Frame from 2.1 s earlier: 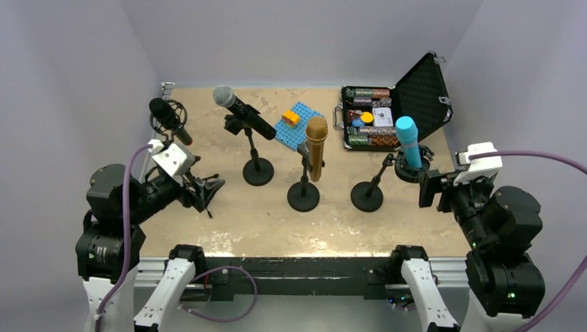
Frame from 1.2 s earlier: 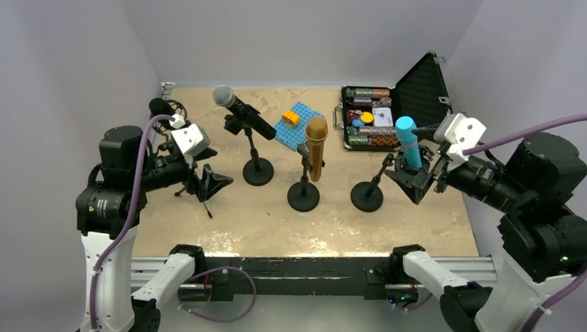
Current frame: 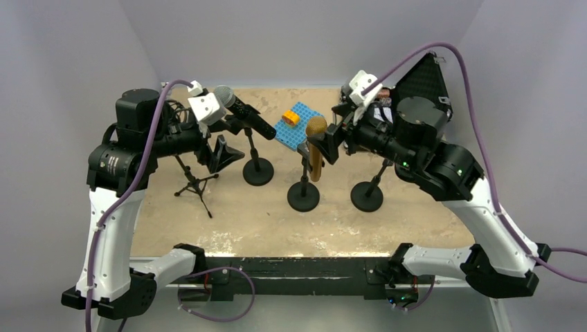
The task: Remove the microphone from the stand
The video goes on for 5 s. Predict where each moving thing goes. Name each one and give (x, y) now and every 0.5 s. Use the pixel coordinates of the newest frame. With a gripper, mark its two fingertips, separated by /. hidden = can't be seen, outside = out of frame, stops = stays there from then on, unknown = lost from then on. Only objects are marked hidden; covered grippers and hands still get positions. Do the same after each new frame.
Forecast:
gold microphone: (316, 147) (319, 147) (318, 156) (311, 158) (304, 155) (304, 156) (305, 157) (310, 146) (319, 124) (384, 60) (469, 60)
black round-base stand with clip: (304, 184) (305, 184) (300, 188) (296, 189) (294, 191) (294, 193) stops
robot's left gripper: (231, 127)/(244, 153) (233, 139)/(247, 162) (234, 149)/(247, 170) (246, 146)/(254, 170) (254, 143)/(260, 170) (280, 148)/(281, 177) (291, 162)/(291, 185) (293, 168)/(293, 176) (293, 166)/(293, 178) (291, 155)/(292, 183) (287, 135)/(291, 169)
robot's right gripper: (308, 136)/(331, 109) (305, 131)/(325, 112) (307, 142)/(318, 125) (294, 166)/(297, 144) (282, 150)/(284, 129) (288, 158)/(285, 137) (290, 161)/(287, 140) (292, 160)/(290, 138) (303, 130)/(305, 103) (365, 53)/(389, 26) (459, 35)/(487, 26)

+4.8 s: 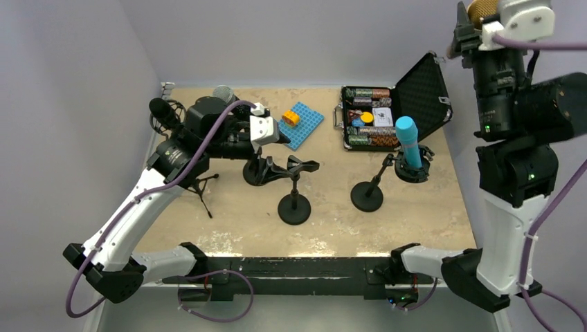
gold microphone: (474, 22) (457, 139) (444, 185) (429, 206) (428, 211) stops
robot's left gripper: (290, 142)/(293, 173) (275, 136)/(279, 173) (262, 142)/(267, 179) (257, 131)/(264, 165) (254, 132)/(261, 167) (257, 132)/(263, 167) (263, 144)/(267, 180) (265, 152)/(269, 186) (257, 162)/(260, 195) (248, 179)/(251, 211) (253, 183)/(256, 212)
robot's right gripper: (459, 0)/outside (451, 109)/(470, 103) (429, 171)/(445, 167) (417, 193)/(431, 192) (418, 193)/(431, 192) (414, 193)/(436, 191) (423, 173)/(448, 172) (455, 86)/(496, 80) (362, 118)/(383, 71) (300, 181)/(296, 155) (304, 180)/(304, 165)

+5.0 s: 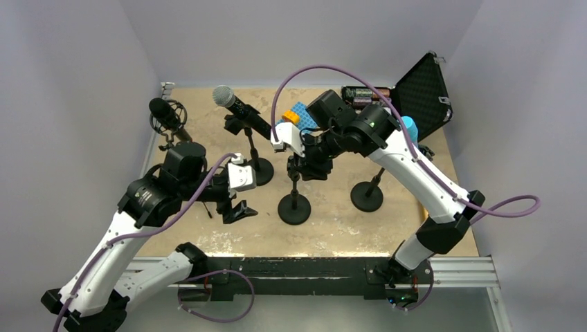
black round-base stand with clip: (295, 195) (296, 199) (291, 199) (292, 192) (285, 184) (287, 199) (284, 195) (281, 186) (292, 204) (291, 206) (290, 198)
robot's left gripper: (254, 183)/(258, 211) (274, 180)/(279, 207) (296, 183)/(298, 204) (297, 187)/(297, 194) (284, 175)/(289, 182) (287, 190)/(287, 207) (289, 190)/(290, 196) (279, 180)/(284, 188) (289, 190)/(286, 211) (297, 197)/(295, 206) (293, 186)/(294, 191)
robot's right gripper: (304, 179)/(304, 166) (311, 177)/(311, 173) (312, 180)/(311, 176) (318, 168)/(318, 165) (308, 154)/(310, 152) (320, 184)/(320, 180) (318, 172)/(318, 167) (311, 161)/(312, 158) (319, 188)/(318, 183) (321, 189)/(320, 184) (320, 169)/(322, 166)

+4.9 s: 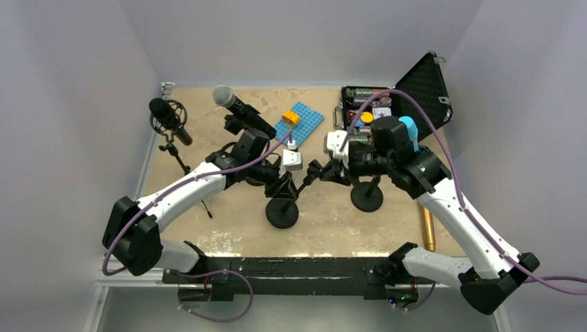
black round-base stand with clip: (290, 199) (290, 192) (290, 201) (290, 205) (287, 196) (290, 193) (293, 194) (298, 193) (307, 190) (312, 189) (313, 189)
robot's left gripper: (296, 192)/(296, 197) (277, 178)/(292, 196) (290, 189)/(292, 207) (298, 202)/(297, 207) (287, 180)/(290, 184) (291, 182)/(297, 194) (303, 188)/(302, 199) (306, 182)/(306, 184) (287, 175)/(295, 195) (272, 164)/(279, 193) (272, 157)/(279, 186)
robot's right gripper: (321, 176)/(321, 171) (317, 166)/(319, 163) (326, 188)/(325, 183) (325, 187)/(324, 182) (318, 156)/(320, 154) (321, 172)/(321, 168) (323, 183)/(322, 179) (321, 161)/(322, 158) stops

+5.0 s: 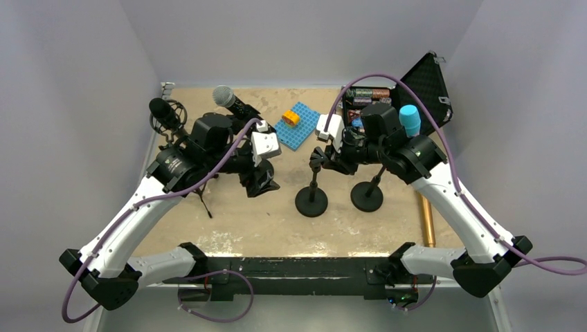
black round-base stand with clip: (313, 189) (313, 189) (313, 189) (313, 189) (313, 189) (313, 189) (313, 191) (317, 194) (329, 170) (327, 148) (327, 144)
robot's left gripper: (272, 156)/(279, 185) (290, 139)/(299, 165) (311, 134)/(320, 150) (309, 136)/(316, 153) (312, 136)/(318, 153) (311, 143)/(317, 159) (310, 152)/(316, 167) (303, 164)/(310, 179) (287, 166)/(295, 183) (276, 166)/(283, 186) (272, 167)/(277, 191)
robot's right gripper: (324, 165)/(325, 161) (324, 166)/(325, 161) (326, 168)/(327, 163) (324, 167)/(325, 162) (326, 166)/(327, 162) (324, 170)/(325, 166) (324, 179)/(325, 175) (329, 185)/(330, 181) (330, 159)/(332, 155) (327, 133)/(330, 130) (314, 129)/(330, 111)

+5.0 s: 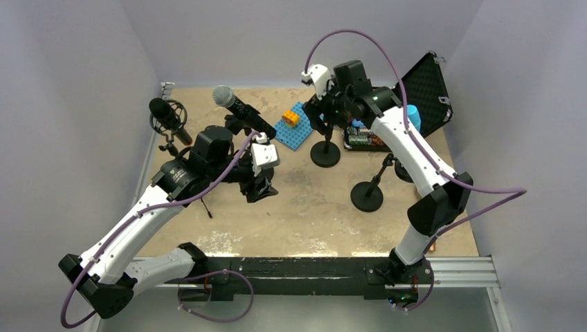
blue microphone: (412, 134) (412, 134) (412, 134) (412, 134) (412, 134) (424, 124) (477, 87) (456, 146) (448, 186) (443, 199) hidden
robot's left gripper: (272, 167)/(277, 191) (281, 159)/(286, 184) (292, 153)/(297, 177) stops
robot's right gripper: (312, 126)/(328, 108) (359, 117)/(385, 83) (387, 125)/(419, 108) (392, 136)/(420, 124) (394, 144)/(419, 134) (405, 134)/(417, 129) (458, 83)/(476, 78) (451, 148)/(464, 145) (442, 194)/(452, 192) (438, 201)/(448, 199) (433, 211)/(442, 210)

